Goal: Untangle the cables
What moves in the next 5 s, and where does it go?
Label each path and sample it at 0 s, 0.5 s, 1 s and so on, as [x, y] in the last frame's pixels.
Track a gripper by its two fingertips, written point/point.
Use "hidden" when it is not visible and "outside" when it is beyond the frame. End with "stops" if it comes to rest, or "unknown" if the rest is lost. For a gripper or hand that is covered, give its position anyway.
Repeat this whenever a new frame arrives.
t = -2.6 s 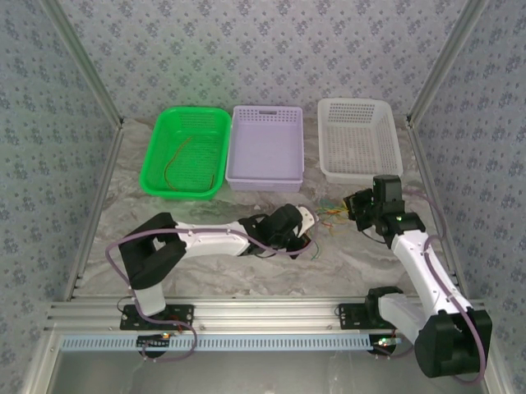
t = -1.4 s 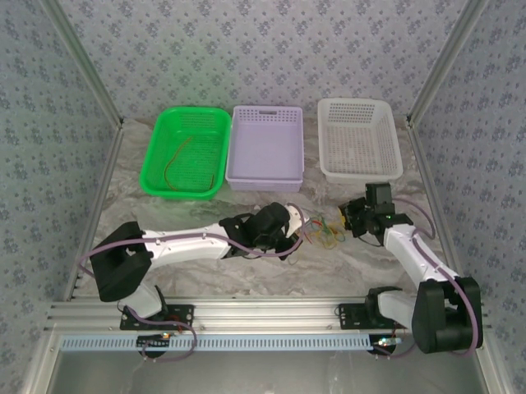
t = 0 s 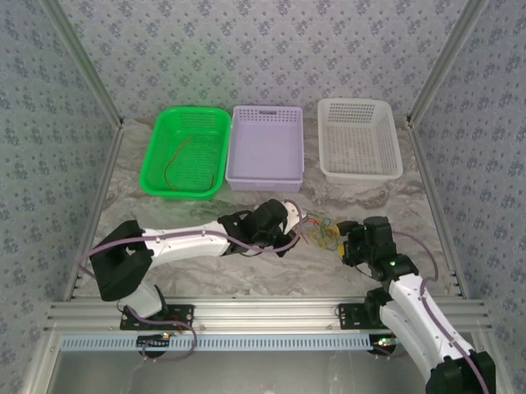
red cable: [311, 225] [310, 224] [310, 224] [307, 222] [298, 214] [277, 214] [274, 214] [273, 207] [271, 198] [269, 190] [272, 192]
green cable: [322, 231] [320, 228] [317, 226] [317, 225] [321, 223] [324, 225] [327, 226] [329, 230] [331, 235] [333, 240] [334, 240]
yellow cable: [327, 235] [325, 233] [323, 231] [324, 226] [330, 216] [338, 218] [343, 221] [345, 223] stops
yellow cable: [324, 236] [322, 233] [320, 231] [321, 227] [327, 218] [335, 223] [340, 227] [342, 230] [344, 232] stops
robot's left gripper: [297, 237]/[297, 237] [297, 237]/[297, 237] [298, 238]/[298, 239] [298, 237]/[299, 238] [279, 222]/[279, 223] [241, 211]/[242, 211] [221, 209]/[221, 209] [212, 208]/[213, 208] [227, 197]/[228, 198] [239, 195]/[240, 195] [242, 196]/[243, 196]
robot's right gripper: [337, 228]/[339, 246] [334, 228]/[334, 245] [329, 220]/[328, 237] [326, 225]/[325, 237] [337, 213]/[336, 214] [346, 216]/[346, 217] [355, 221]/[355, 222] [359, 220]/[359, 221] [352, 183]/[361, 199] [295, 196]/[322, 186] [294, 194]/[322, 177]

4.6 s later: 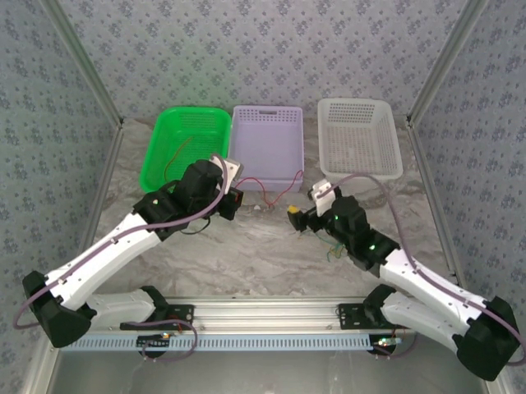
red cable: [269, 188] [272, 192] [272, 194] [285, 187] [308, 177] [333, 171] [334, 172] [317, 174] [301, 178] [298, 173] [293, 176]
robot's left gripper: [240, 194]/[241, 194] [242, 196]/[243, 196] [243, 197]/[244, 197] [243, 198]/[243, 198] [264, 222]/[264, 222] [294, 242]/[295, 243] [295, 239]/[296, 239] [282, 222]/[291, 233] [264, 229]/[276, 248] [251, 238]/[263, 258] [238, 153]/[260, 164]
robot's right gripper: [292, 205]/[319, 190] [296, 191]/[325, 175] [297, 182]/[324, 167] [317, 164]/[318, 164] [364, 121]/[365, 121] [368, 114]/[368, 114] [363, 115]/[364, 115] [344, 118]/[345, 118] [333, 112]/[334, 112] [347, 105]/[348, 106] [332, 111]/[333, 112]

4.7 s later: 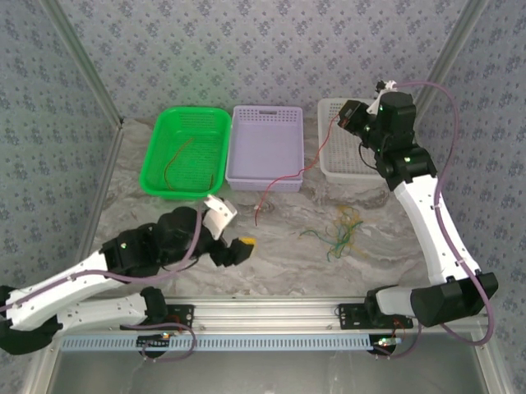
red cable: [298, 169] [289, 183] [280, 196] [276, 195] [275, 197] [215, 155] [193, 144] [196, 153] stops
robot's left gripper: [237, 220]/[254, 240] [268, 159]/[285, 169] [291, 168]/[302, 176] [293, 171]/[298, 175] [296, 178]/[297, 178] [232, 140]/[233, 141] [181, 117]/[181, 117] [185, 140]/[186, 140] [181, 140]/[183, 140] [169, 135]/[182, 134] [242, 163]/[255, 164]
robot's right gripper: [345, 106]/[345, 106] [326, 112]/[327, 112] [308, 120]/[308, 120] [305, 124]/[305, 124] [305, 125]/[305, 126] [315, 136]/[339, 141] [287, 185]/[311, 181] [267, 195]/[291, 184] [265, 194]/[289, 183] [269, 192]/[294, 181] [342, 195]/[363, 207]

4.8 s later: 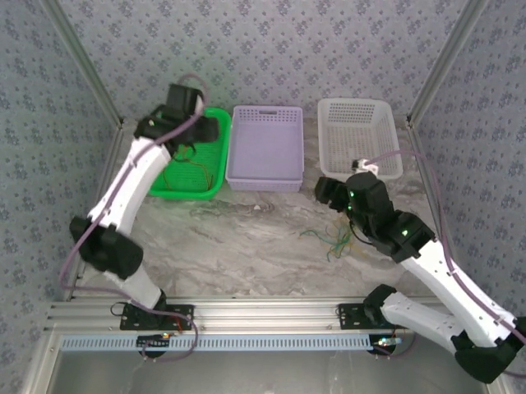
green cable: [334, 240] [334, 240] [334, 240] [334, 239] [325, 230] [305, 223] [289, 219] [294, 212] [309, 206] [321, 205] [321, 204]
yellow cable: [348, 226] [348, 226] [348, 226] [346, 225] [339, 219] [323, 212] [315, 207] [329, 194] [346, 180] [346, 174] [336, 171]
yellow cable: [345, 236] [345, 236] [345, 236] [343, 234] [327, 227] [298, 222] [276, 220] [276, 219] [283, 217] [296, 220] [302, 225]
robot's left gripper: [198, 130]/[212, 129] [279, 229]/[290, 233] [302, 233]/[316, 237] [316, 235]/[318, 235] [269, 219]/[269, 219] [205, 213]/[206, 213] [184, 212]/[185, 212] [166, 217]/[166, 217] [161, 221]/[161, 221] [187, 222]/[187, 222] [231, 202]/[249, 203]
robot's right gripper: [322, 181]/[346, 188] [350, 233]/[362, 244] [351, 226]/[358, 234] [352, 226]/[352, 226] [356, 210]/[357, 210] [371, 181]/[371, 181] [370, 188]/[370, 188] [407, 143]/[407, 143] [412, 132]/[412, 132] [387, 117]/[388, 118] [347, 122]/[347, 122]

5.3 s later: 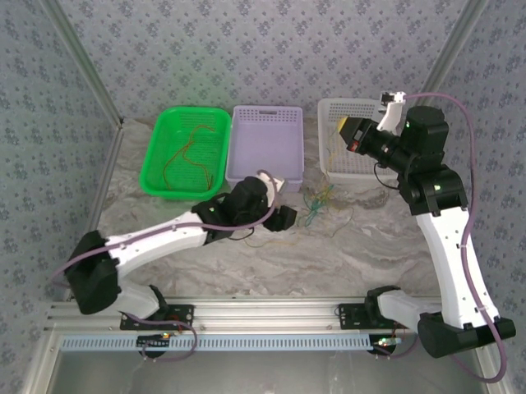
green cable: [316, 204] [311, 208] [308, 210] [305, 207] [289, 211] [269, 219] [266, 220] stops
yellow cable: [330, 172] [327, 173] [327, 170] [345, 143] [398, 99] [370, 119] [350, 136] [328, 155] [318, 167] [316, 173] [312, 177]
yellow cable: [302, 226] [299, 226] [295, 225] [290, 217] [276, 221] [269, 219] stops
robot's left gripper: [276, 203]/[294, 212] [300, 192]/[316, 207] [309, 201]/[309, 201] [287, 211]/[287, 212] [255, 219]/[256, 220] [234, 211]/[255, 215] [251, 184]/[271, 188] [279, 180]/[301, 191] [292, 181]/[305, 189] [283, 175]/[299, 184] [283, 194]/[298, 207]
robot's right gripper: [341, 122]/[341, 123] [335, 125]/[335, 125] [336, 124]/[337, 124] [395, 75]/[396, 75] [425, 52]/[425, 52] [415, 60]/[415, 61] [372, 78]/[372, 79] [346, 111]/[346, 111] [328, 133]/[328, 133] [330, 141]/[330, 140] [324, 143]/[324, 143]

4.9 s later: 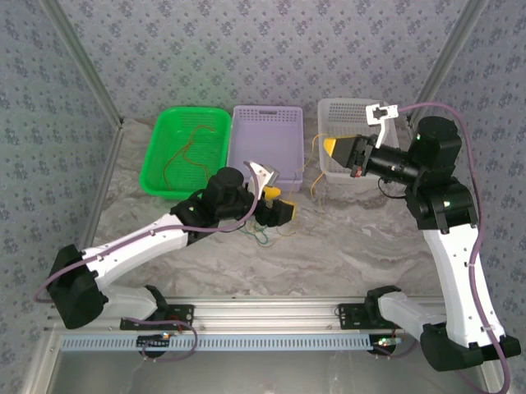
yellow cable: [312, 176] [313, 179] [307, 166] [298, 156] [311, 115] [343, 70] [353, 82] [352, 127] [352, 136] [350, 140] [348, 144]
white plastic basket: [358, 140] [358, 140] [358, 140] [358, 140] [358, 140] [358, 140] [358, 140] [358, 140] [358, 141] [358, 145] [358, 154]
robot's left gripper: [280, 193]/[296, 206] [296, 183]/[310, 191] [283, 163]/[283, 163] [245, 85]/[246, 86] [264, 65]/[265, 65] [292, 27]/[293, 27] [309, 52]/[310, 52] [318, 85]/[319, 85] [329, 90]/[330, 90] [337, 97]/[337, 97] [339, 102]/[340, 102]
robot's right gripper: [325, 143]/[326, 143] [322, 144]/[322, 144] [322, 148]/[322, 148] [310, 176]/[310, 176] [325, 145]/[325, 145] [379, 65]/[379, 65] [386, 66]/[386, 66] [367, 127]/[367, 127] [343, 150]/[358, 158] [332, 175]/[345, 178] [333, 175]/[353, 178]

